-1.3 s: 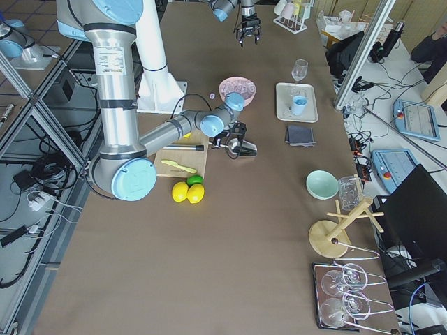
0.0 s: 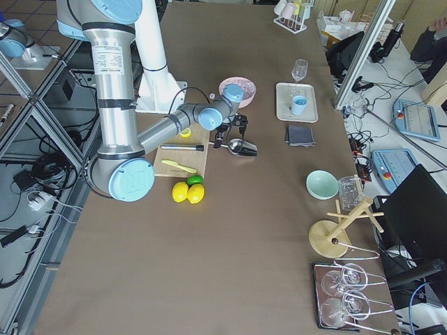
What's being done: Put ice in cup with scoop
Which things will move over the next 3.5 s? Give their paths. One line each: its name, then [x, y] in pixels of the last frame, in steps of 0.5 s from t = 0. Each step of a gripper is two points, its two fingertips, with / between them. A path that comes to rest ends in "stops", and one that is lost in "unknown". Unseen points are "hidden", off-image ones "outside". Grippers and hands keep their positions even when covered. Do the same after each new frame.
robot's left gripper: outside/[253, 4] outside outside outside outside stops
robot's right gripper: [217, 132]/[215, 147] [225, 133]/[227, 147] [233, 158]/[236, 174] [232, 195]/[232, 216] [221, 219]/[221, 243] [220, 222]/[219, 246] stops

